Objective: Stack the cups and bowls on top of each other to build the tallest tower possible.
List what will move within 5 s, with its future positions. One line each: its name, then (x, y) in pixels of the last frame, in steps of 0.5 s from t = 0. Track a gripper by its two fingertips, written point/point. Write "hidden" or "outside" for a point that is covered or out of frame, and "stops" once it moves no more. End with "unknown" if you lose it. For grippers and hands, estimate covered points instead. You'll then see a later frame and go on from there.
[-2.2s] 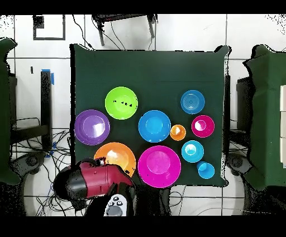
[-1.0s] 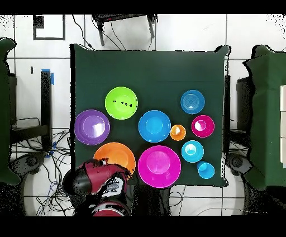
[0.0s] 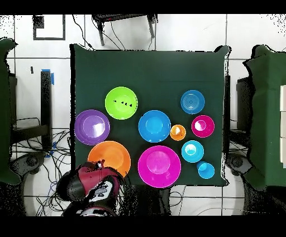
gripper: (93, 162)/(101, 161) (91, 156)/(100, 155) (88, 152)/(97, 151) (83, 153)/(91, 151) (85, 156)/(94, 154) (88, 158)/(96, 157) (91, 161)/(98, 160) (92, 162)/(99, 161) (91, 163)/(99, 161) (90, 162)/(98, 160) (85, 162)/(93, 160)

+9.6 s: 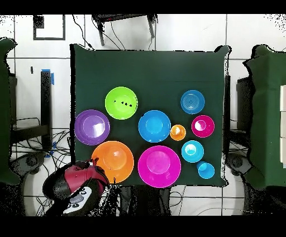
large orange bowl: (113, 162) (113, 162) (113, 162) (115, 161) (115, 161) (112, 159) (107, 148) (107, 137) (111, 131) (113, 116) (112, 92)
purple bowl: (92, 127) (92, 127) (92, 127) (92, 127) (92, 127) (92, 127) (88, 120) (88, 118) stops
gripper: (87, 161)/(95, 159) (89, 162)/(97, 160) (90, 162)/(98, 161) (94, 161)/(94, 161) (94, 162)/(94, 162) (92, 161)/(92, 161) (86, 149)/(86, 149) (84, 138)/(84, 138) (86, 133)/(86, 133) (90, 124)/(90, 124) (88, 97)/(88, 97)

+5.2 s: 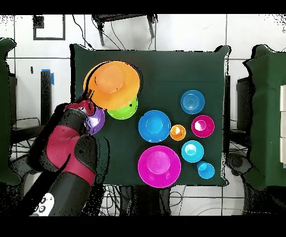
large orange bowl: (112, 85) (118, 72) (131, 62) (141, 60) (147, 57) (135, 63) (130, 65) (129, 63) (129, 61) (125, 59) (119, 60)
gripper: (88, 94)/(88, 94) (92, 81)/(92, 81) (107, 71)/(107, 71) (121, 66)/(121, 66) (132, 62)/(132, 62) (126, 66)/(126, 66) (116, 69)/(116, 69) (115, 66)/(115, 66) (115, 63)/(115, 63) (112, 61)/(112, 61) (109, 61)/(109, 61)

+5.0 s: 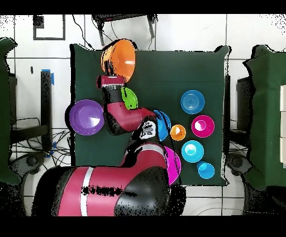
gripper: (109, 61)/(109, 61) (108, 63)/(108, 63) (110, 63)/(110, 63) (112, 55)/(112, 55) (112, 53)/(112, 53) (113, 50)/(113, 50) (113, 49)/(113, 49) (114, 48)/(114, 48) (115, 48)/(115, 48) (115, 48)/(115, 48) (117, 47)/(117, 47)

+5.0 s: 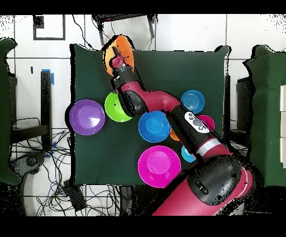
large orange bowl: (119, 57) (122, 55) (131, 56) (143, 63) (144, 70) (138, 73) (136, 73) (133, 73) (129, 73) (126, 72) (126, 72)
gripper: (117, 47)/(117, 47) (126, 44)/(126, 44) (141, 42)/(141, 42) (164, 53)/(164, 53) (165, 67)/(165, 67) (160, 66)/(160, 66) (158, 65)/(158, 65) (155, 65)/(156, 65) (150, 66)/(152, 71) (148, 67)/(150, 71) (148, 65)/(151, 68)

